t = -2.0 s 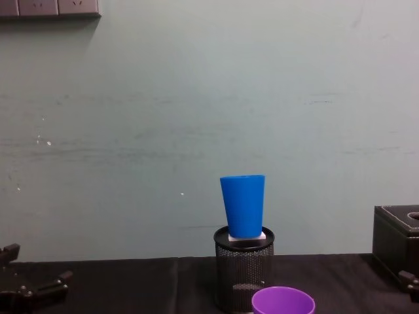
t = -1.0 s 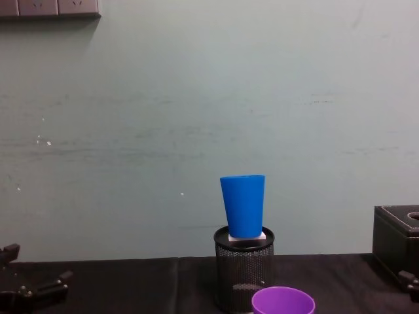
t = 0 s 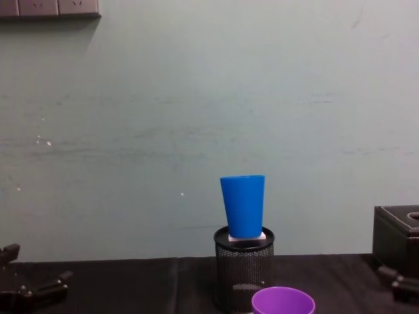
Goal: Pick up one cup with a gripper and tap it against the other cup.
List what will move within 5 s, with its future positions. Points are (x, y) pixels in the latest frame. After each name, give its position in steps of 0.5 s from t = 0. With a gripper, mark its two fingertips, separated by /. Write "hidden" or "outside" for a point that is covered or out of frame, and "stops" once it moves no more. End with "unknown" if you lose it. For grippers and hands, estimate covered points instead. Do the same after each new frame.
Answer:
purple plastic cup: (282, 313) (282, 313) (282, 313) (282, 313) (282, 313) (282, 313) (282, 313) (282, 313) (280, 306) (276, 270) (268, 228)
robot's right gripper: (383, 275)/outside outside/(374, 302) outside outside/(313, 305) outside/(295, 299) outside/(291, 296) outside/(289, 295) outside/(288, 296) outside/(283, 297) (244, 253)/(278, 235) (236, 205)/(270, 191)

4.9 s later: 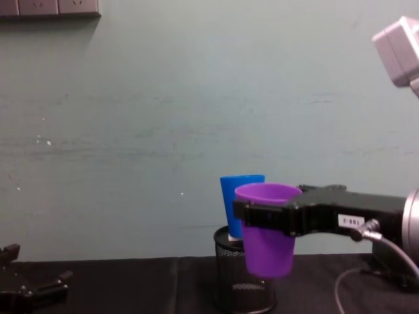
purple plastic cup: (268, 230) (268, 219) stops
robot's right gripper: (236, 210)/(271, 196) (236, 198)/(270, 185) stops

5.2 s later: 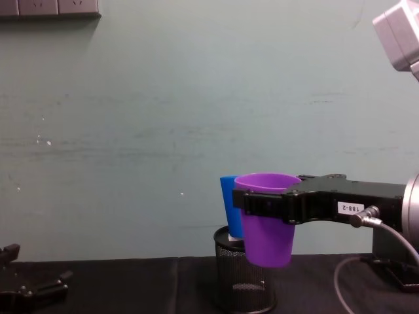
purple plastic cup: (268, 220) (268, 220) (268, 220) (268, 220) (268, 220) (268, 219) (267, 217) (267, 215) (261, 212) (250, 209) (248, 201)
robot's right gripper: (236, 199)/(270, 185) (236, 199)/(270, 185) (236, 199)/(270, 185) (236, 199)/(270, 185) (236, 199)/(270, 185) (236, 199)/(270, 185) (236, 199)/(270, 185) (237, 189)/(271, 178) (230, 197)/(263, 190) (223, 192)/(255, 185) (223, 180)/(255, 174)

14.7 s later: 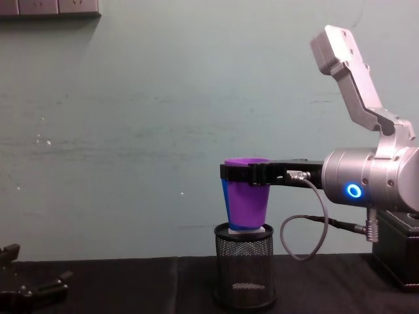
purple plastic cup: (247, 192) (254, 200) (261, 208) (267, 226) (272, 258) (278, 290) (282, 309) stops
robot's right gripper: (224, 172)/(255, 168) (224, 172)/(255, 168) (224, 175)/(257, 171) (244, 212)/(277, 204) (252, 278)/(288, 263) (251, 303)/(287, 287) (251, 309)/(287, 292) (247, 311)/(291, 290) (243, 266)/(292, 247) (310, 224)/(364, 217) (344, 254)/(400, 249)

